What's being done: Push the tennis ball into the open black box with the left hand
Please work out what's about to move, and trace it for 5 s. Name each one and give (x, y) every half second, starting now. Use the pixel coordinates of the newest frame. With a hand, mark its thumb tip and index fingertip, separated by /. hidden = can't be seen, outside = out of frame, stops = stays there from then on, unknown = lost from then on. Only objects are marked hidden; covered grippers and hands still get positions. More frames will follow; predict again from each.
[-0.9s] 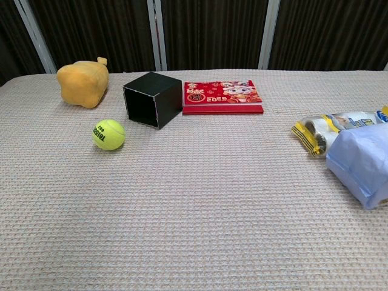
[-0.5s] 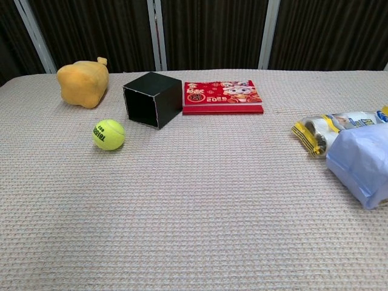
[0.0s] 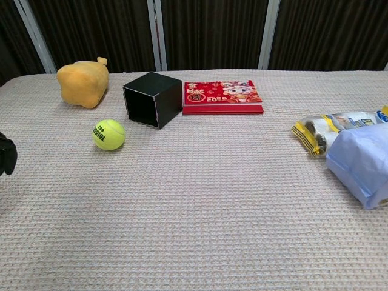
yellow tennis ball: (109, 135) (109, 135) (109, 135) (109, 135) (111, 133) (115, 131) (118, 125) (125, 119) (136, 118) (154, 106) (157, 102)
left robot hand: (0, 175)/(8, 174) (64, 178)/(67, 182) (77, 170)/(85, 172) (91, 166)/(101, 163) (101, 164)/(112, 156) (106, 157)/(117, 149) (108, 149)/(118, 142) (113, 146)/(123, 139) (121, 146)/(133, 136) (122, 143)/(140, 121) (119, 145)/(140, 109)

